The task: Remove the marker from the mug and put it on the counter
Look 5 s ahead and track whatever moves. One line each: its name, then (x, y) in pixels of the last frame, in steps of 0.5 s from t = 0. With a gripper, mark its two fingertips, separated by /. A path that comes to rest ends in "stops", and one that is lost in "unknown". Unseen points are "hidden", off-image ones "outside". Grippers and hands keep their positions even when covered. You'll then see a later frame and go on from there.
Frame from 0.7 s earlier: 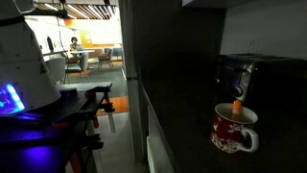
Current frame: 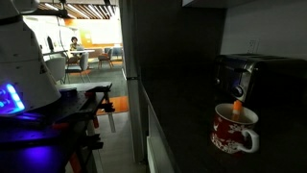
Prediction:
gripper: outside outside (192, 36)/(206, 29) (196, 42)/(219, 35) (195, 45)/(221, 39) (200, 76)/(233, 74) (219, 83)/(252, 86) (226, 93)/(253, 98) (235, 104)/(259, 110) (232, 110)/(254, 116) (230, 114)/(253, 121)

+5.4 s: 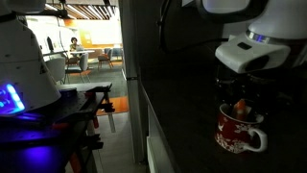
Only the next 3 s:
orange marker: (239, 119) (246, 116) (250, 91) (233, 80) (205, 93) (202, 97) (201, 100)
red and white patterned mug: (239, 128) (242, 133) (243, 136) stops
gripper: (231, 114)/(249, 120) (240, 119)/(249, 122) (259, 81)/(269, 82) (225, 73)/(231, 73) (200, 90)/(204, 90) (197, 91)/(203, 90) (196, 86)/(209, 84)

